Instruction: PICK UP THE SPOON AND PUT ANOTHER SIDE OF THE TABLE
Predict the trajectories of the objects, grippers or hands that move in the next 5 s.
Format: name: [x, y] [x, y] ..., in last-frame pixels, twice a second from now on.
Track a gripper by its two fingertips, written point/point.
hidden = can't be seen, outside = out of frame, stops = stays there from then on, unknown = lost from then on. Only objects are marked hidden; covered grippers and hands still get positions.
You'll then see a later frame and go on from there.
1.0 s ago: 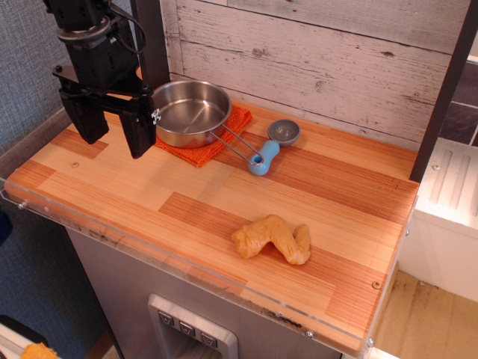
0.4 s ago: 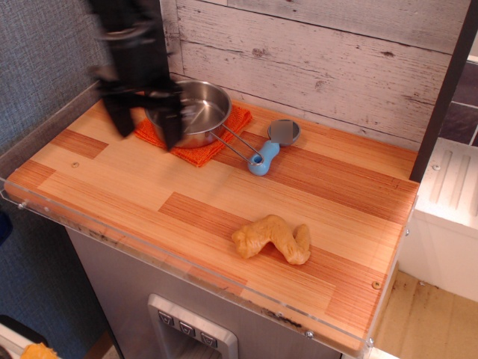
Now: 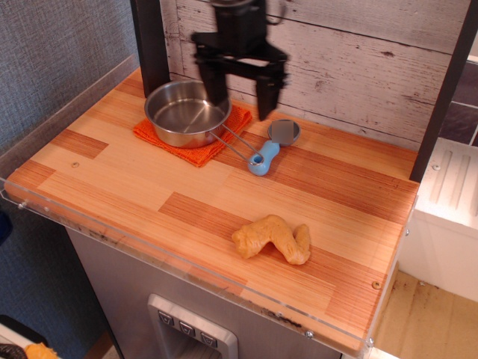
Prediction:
blue-handled gray spoon: [273, 147] [273, 147] [273, 147] [281, 150] [276, 146] [311, 140] [297, 92] [154, 90] [59, 123] [60, 145] [77, 158]
black robot gripper: [218, 104]/[264, 119] [241, 115]/[286, 130] [249, 126]/[293, 141] [254, 143]/[297, 157] [268, 145]/[287, 150] [304, 136]/[324, 141] [289, 89]/[311, 91] [143, 89]/[169, 94] [55, 117]/[77, 126] [58, 140]/[77, 149] [66, 153]/[97, 166]

